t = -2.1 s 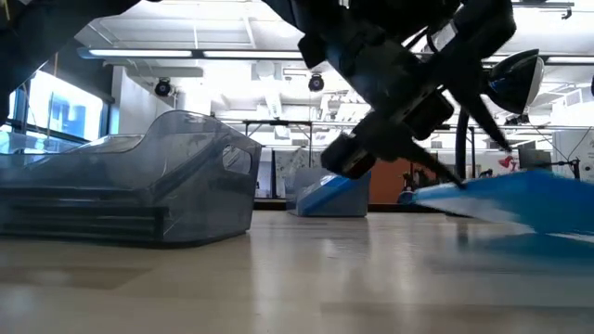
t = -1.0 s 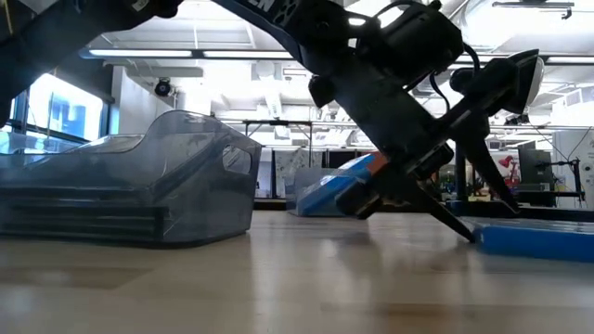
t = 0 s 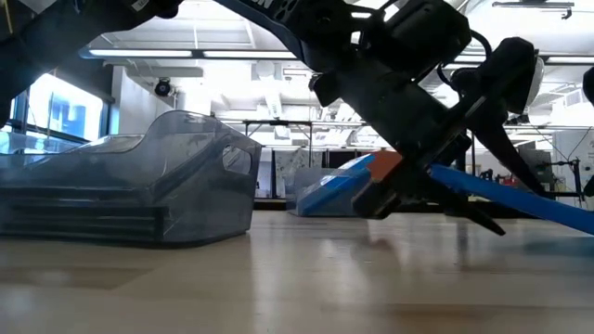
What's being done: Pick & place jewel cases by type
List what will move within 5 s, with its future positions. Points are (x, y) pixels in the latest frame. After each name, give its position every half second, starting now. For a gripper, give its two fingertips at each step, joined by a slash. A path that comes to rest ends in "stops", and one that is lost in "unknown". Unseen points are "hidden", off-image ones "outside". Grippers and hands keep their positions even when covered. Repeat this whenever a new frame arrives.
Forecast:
translucent blue disc case: (531, 204) (531, 196) (545, 134) (539, 104) (486, 94) (403, 98) (326, 109) (318, 130) (319, 154) (335, 162) (335, 162)
robot's left gripper: (515, 237)/(565, 201) (528, 223)/(560, 198) (589, 148)/outside (513, 95)/(520, 82) (454, 64)/(456, 58) (358, 81)/(360, 79) (321, 91)/(323, 90) (313, 115)/(316, 116) (318, 118)/(332, 123) (383, 79)/(403, 74) (354, 9)/(372, 1)

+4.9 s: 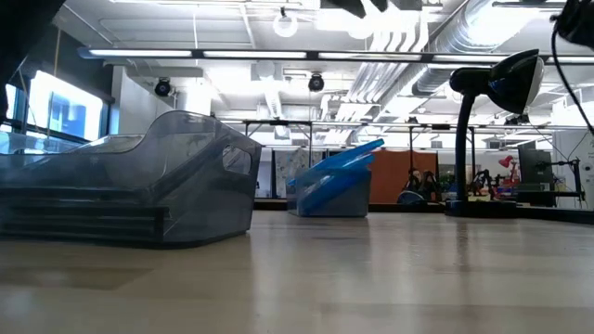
translucent blue disc case: (335, 162) (335, 162) (335, 162) (335, 166) (333, 174) (332, 179) stops
robot's left gripper: (371, 22)/(390, 15) (311, 30)/(333, 28) (320, 36)/(342, 36) (323, 36)/(345, 36) (325, 41)/(347, 39) (261, 3)/(283, 2) outside (223, 28)/(222, 9) (196, 66)/(188, 48) (183, 108)/(174, 97) (173, 82)/(161, 71)
robot's right gripper: outside (531, 44)/(521, 49) (392, 117)/(393, 117) (338, 169)/(338, 169) (313, 174)/(313, 174) (367, 75)/(367, 75) (465, 26)/(465, 26) (480, 60)/(480, 60) (485, 78)/(485, 78) (486, 84)/(485, 84) (489, 72)/(489, 72)

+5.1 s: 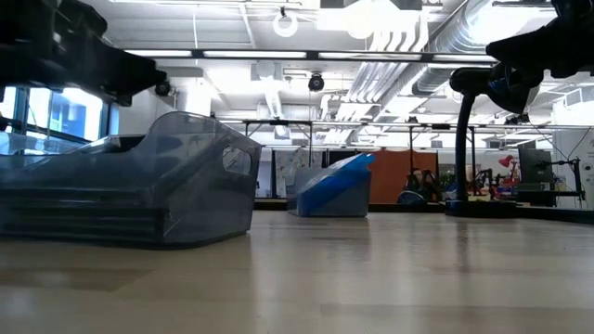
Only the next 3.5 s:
robot's left gripper: (168, 76)/(156, 65) (159, 91)/(147, 79) stops
robot's right gripper: (490, 69)/(490, 69) (487, 77)/(486, 78) (487, 83)/(486, 83) stops

